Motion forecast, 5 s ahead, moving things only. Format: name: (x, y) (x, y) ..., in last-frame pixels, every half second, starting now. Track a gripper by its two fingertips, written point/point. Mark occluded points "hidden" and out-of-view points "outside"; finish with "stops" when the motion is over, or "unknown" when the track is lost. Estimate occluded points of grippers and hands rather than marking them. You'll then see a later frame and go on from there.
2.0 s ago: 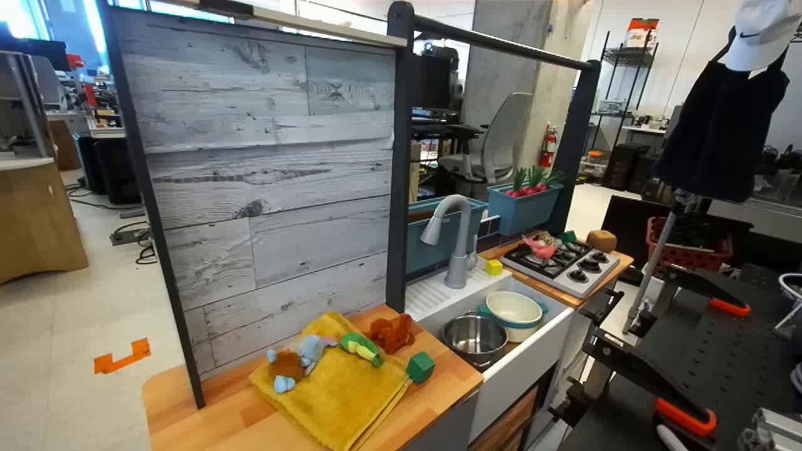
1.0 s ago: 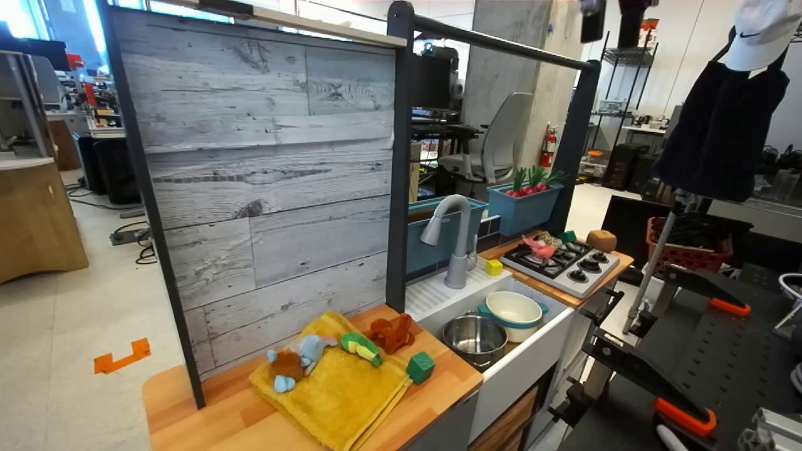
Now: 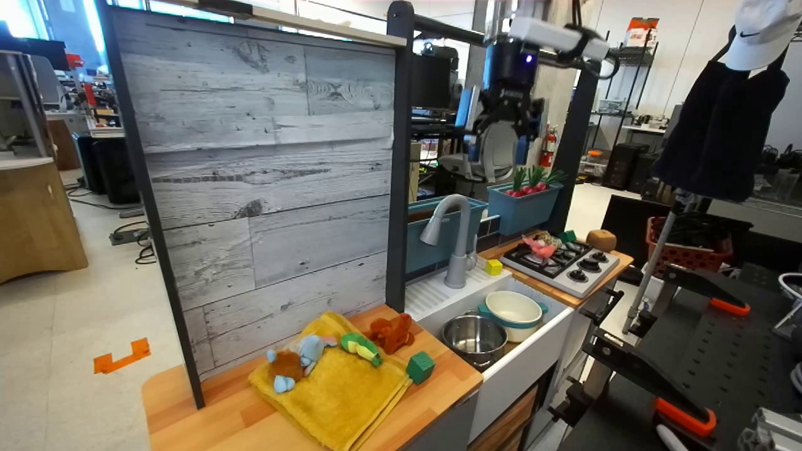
green cube: (421, 367) (421, 367) (421, 367) (421, 367) (421, 367) (432, 344) (478, 293) (481, 320) (468, 342) stops
gripper: (520, 165)/(476, 164) (466, 281)/(425, 295) (450, 310)/(409, 328) (433, 337)/(390, 354) (433, 364)/(404, 377) (439, 352)/(420, 360) (493, 287)/(475, 292) (492, 325)/(474, 330) (482, 320)/(449, 330) (476, 304)/(436, 323) (446, 307)/(410, 326)

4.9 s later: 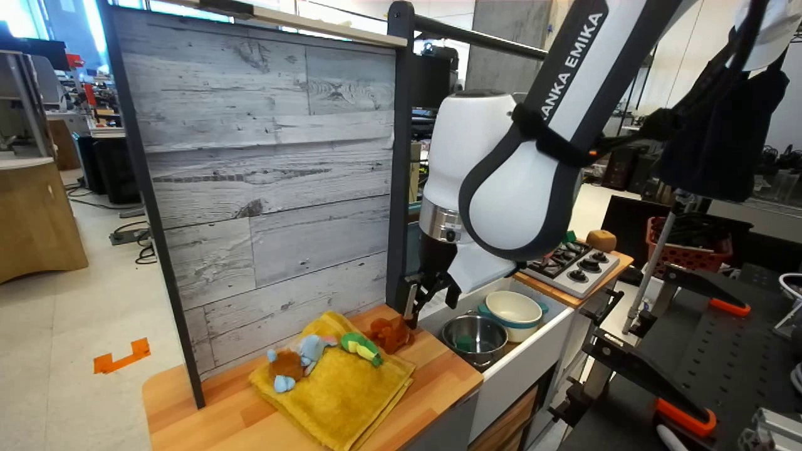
reddish-brown plush toy: (391, 332) (390, 332) (401, 330) (463, 292) (463, 335) (462, 342) stops
gripper: (449, 305)/(412, 325) (418, 324)/(399, 335) (417, 339)/(410, 343) (485, 294)/(478, 297) (514, 293)/(491, 301) (461, 288)/(420, 300) (447, 291)/(405, 303) (384, 322)/(341, 332) (355, 335)/(336, 339) (348, 330)/(342, 331) (374, 314)/(357, 317)

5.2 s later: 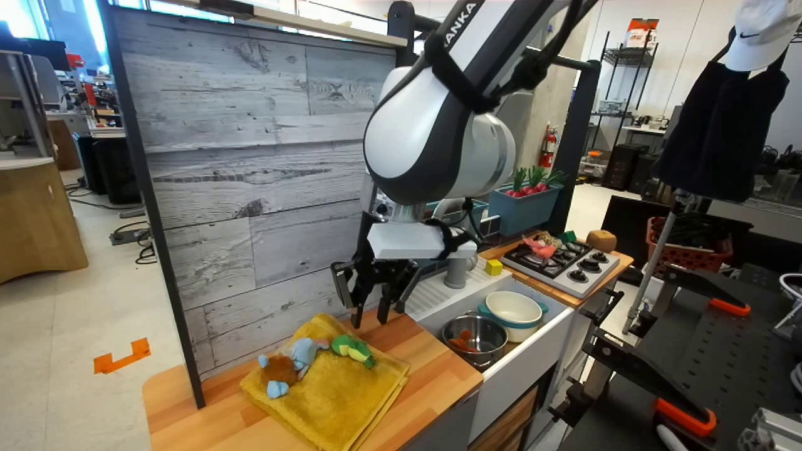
green and yellow plush toy: (353, 351) (354, 352) (367, 341) (403, 304) (503, 266) (511, 279) (517, 314) stops
gripper: (383, 320)/(356, 325) (392, 345)/(348, 357) (374, 346)/(355, 350) (412, 310)/(404, 311) (511, 269)/(504, 270) (515, 266)/(508, 266) (515, 260)/(490, 260) (476, 273)/(433, 279) (396, 295)/(343, 307) (367, 324)/(308, 337) (322, 349)/(267, 364)

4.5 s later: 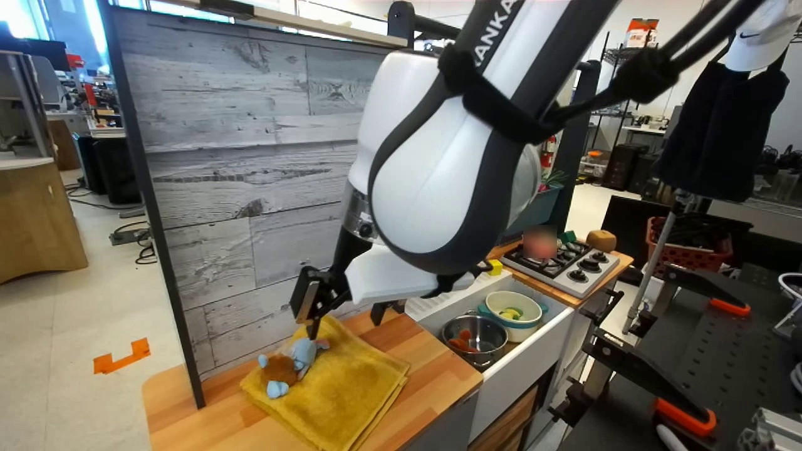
blue and brown plush elephant: (288, 366) (291, 362) (294, 359) (310, 349) (381, 312) (451, 276) (495, 268) (499, 303) (500, 309) stops
gripper: (373, 320)/(315, 333) (323, 348)/(265, 363) (302, 361)/(276, 369) (312, 348)/(302, 351) (430, 297)/(423, 298) (503, 264)/(497, 264) (498, 260)/(473, 256) (506, 248)/(463, 245) (498, 245)/(455, 244) (544, 247)/(504, 255) (567, 241)/(535, 257)

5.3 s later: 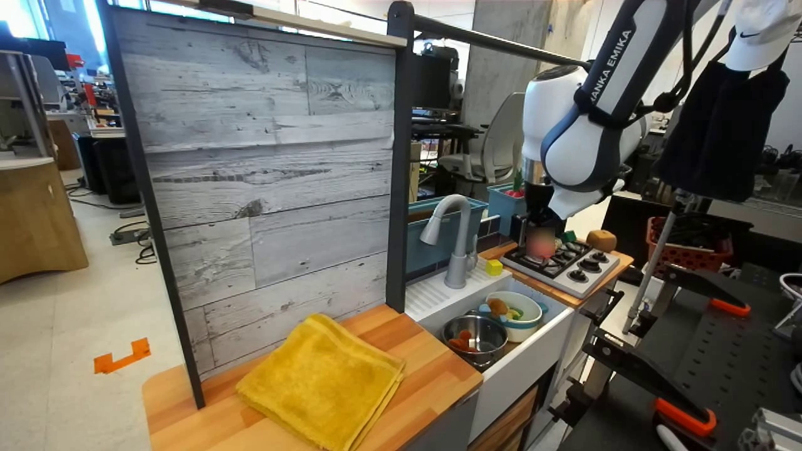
yellow cube: (494, 267) (494, 267) (494, 267) (494, 267) (494, 267) (498, 268) (505, 277) (509, 292) (512, 308) (515, 316) (517, 316)
gripper: (556, 234)/(527, 252) (533, 248)/(500, 257) (520, 254)/(488, 256) (513, 259)/(481, 261) (510, 265)/(480, 266) (502, 269)/(487, 270) (530, 277)/(515, 280) (539, 291)/(525, 295) (532, 300)/(506, 311) (530, 290)/(504, 301) (514, 292)/(491, 303)

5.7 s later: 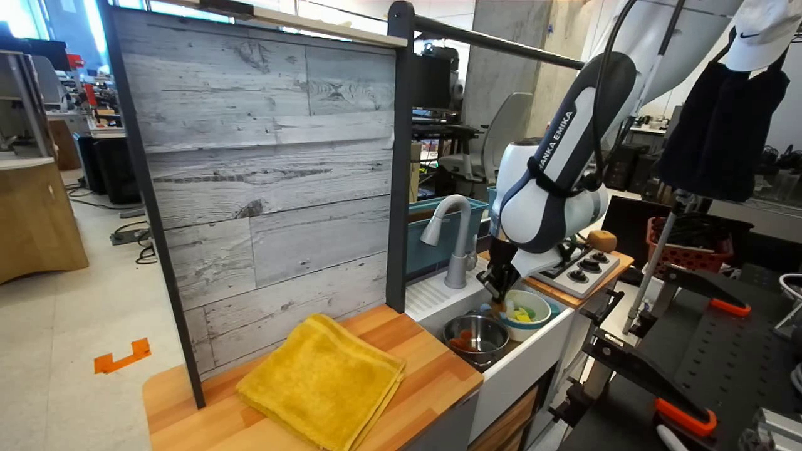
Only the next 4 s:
blue and brown plush elephant: (499, 306) (505, 305) (510, 305) stops
gripper: (501, 302)/(496, 304) (536, 271)/(531, 273) (536, 280)/(524, 283) (549, 247)/(520, 248) (559, 235)/(533, 233) (542, 250)/(525, 248) (540, 246)/(532, 245) (523, 227)/(514, 227) (537, 255)/(528, 255)

